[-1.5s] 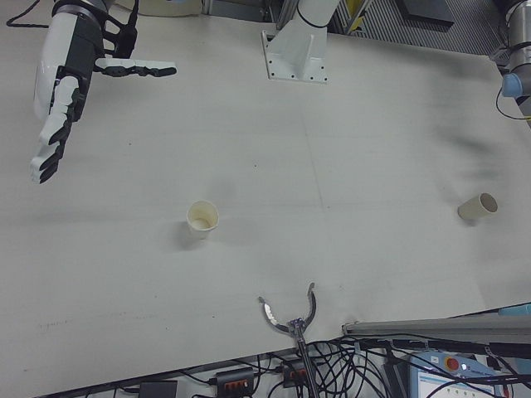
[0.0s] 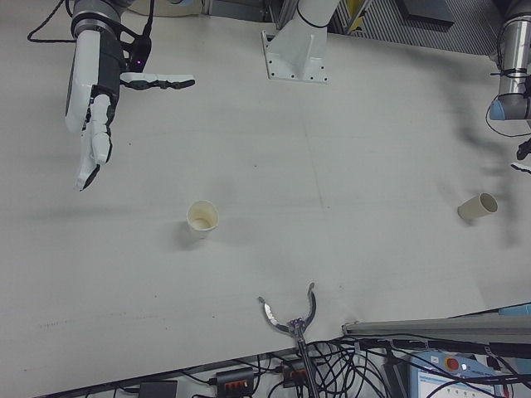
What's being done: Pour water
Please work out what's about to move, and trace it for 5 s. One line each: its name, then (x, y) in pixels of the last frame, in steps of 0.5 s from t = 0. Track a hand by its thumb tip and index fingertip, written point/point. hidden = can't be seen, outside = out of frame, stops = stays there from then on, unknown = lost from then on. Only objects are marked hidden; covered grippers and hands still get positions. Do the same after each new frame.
white paper cup: (477, 206) (477, 206) (477, 206) (477, 206) (477, 206) (478, 208) (479, 211) (484, 205) (494, 200) (506, 199) (513, 197)
left robot hand: (195, 81)/(101, 163) (196, 82)/(104, 165) (197, 83)/(108, 167) (197, 84)/(109, 167) (197, 84)/(109, 167) (196, 85)/(108, 169) (194, 86)/(106, 171) (193, 89)/(104, 173) (193, 91)/(105, 175) (197, 102)/(115, 187) (204, 126)/(132, 211)
right robot hand: (511, 165)/(529, 221) (497, 170)/(521, 227) (482, 175)/(512, 233) (472, 178)/(503, 237) (466, 179)/(495, 238) (466, 188)/(487, 233) (468, 200)/(479, 226) (468, 194)/(477, 217) (475, 189)/(484, 212) (489, 186)/(499, 211) (498, 180)/(509, 209)

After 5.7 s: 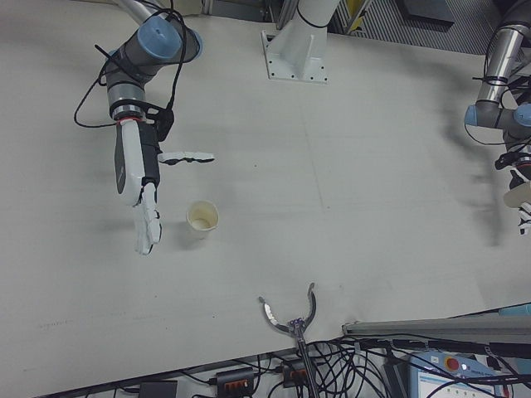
white paper cup: (202, 219) (202, 219) (202, 219) (202, 219) (203, 219) (204, 218) (204, 218) (206, 214) (210, 209) (224, 197) (239, 186)
white paper cup: (523, 194) (526, 187) (526, 185) (526, 184) (526, 184) (526, 184) (526, 184) (526, 184) (519, 184) (488, 185) (457, 186)
left robot hand: (214, 158)/(155, 242) (204, 176)/(148, 250) (205, 184)/(155, 253) (210, 189)/(164, 255) (215, 193)/(173, 258) (221, 196)/(182, 260) (226, 199)/(191, 261) (219, 198)/(206, 241) (217, 194)/(221, 222) (229, 182)/(237, 211) (242, 169)/(252, 199)
right robot hand: (511, 172)/(522, 206) (514, 163)/(525, 199) (514, 161)/(525, 196) (514, 160)/(524, 195) (514, 160)/(524, 195) (514, 160)/(524, 195) (514, 160)/(524, 195) (514, 160)/(524, 195) (508, 160)/(517, 195) (476, 160)/(482, 196) (445, 160)/(447, 196)

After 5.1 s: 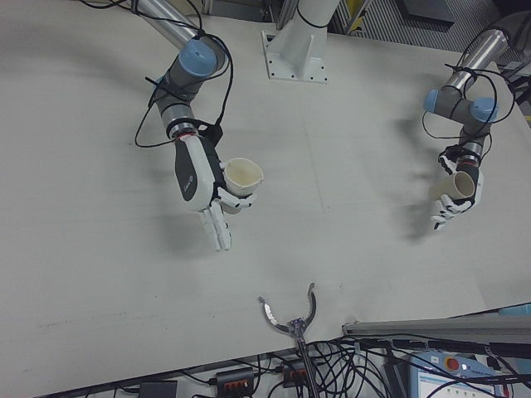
white paper cup: (241, 184) (274, 152) (303, 132) (330, 115) (351, 101) (345, 101) (338, 103) (327, 112) (304, 151) (286, 179) (280, 176)
white paper cup: (452, 187) (411, 171) hidden hidden hidden hidden hidden (368, 131) (437, 159) (491, 179) (504, 179)
left robot hand: (244, 167)/(255, 197) (280, 138)/(289, 169) (309, 119)/(322, 146) (336, 102)/(355, 124) (356, 90)/(380, 107) (351, 90)/(376, 106) (345, 91)/(369, 107) (334, 95)/(352, 116) (305, 108)/(307, 145) (280, 119)/(269, 169) (265, 127)/(250, 180)
right robot hand: (441, 160)/(442, 197) (403, 143)/(399, 179) (381, 133)/(374, 165) (363, 123)/(353, 152) (348, 116)/(337, 141) (347, 115)/(336, 140) (348, 115)/(336, 140) (360, 121)/(350, 148) (424, 140)/(424, 172) (475, 155)/(483, 190) (487, 158)/(500, 190)

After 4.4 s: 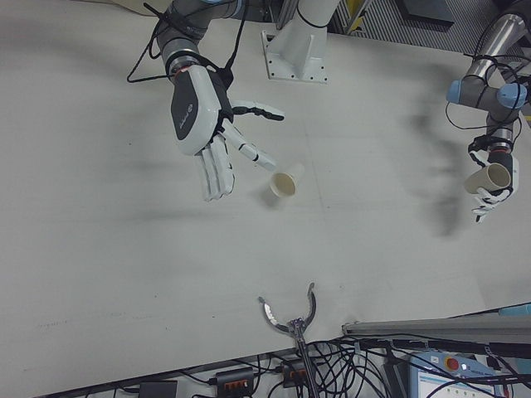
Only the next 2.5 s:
white paper cup: (287, 180) (282, 177) (276, 174) stops
white paper cup: (487, 179) (500, 179) (514, 179) stops
left robot hand: (284, 117)/(275, 167) (269, 125)/(255, 177) (254, 134)/(236, 188) (245, 139)/(225, 194) (247, 139)/(228, 194) (249, 140)/(231, 194)
right robot hand: (471, 154)/(479, 190) (484, 157)/(496, 190) (496, 161)/(513, 191) (503, 163)/(521, 191) (501, 165)/(518, 191) (499, 167)/(515, 191)

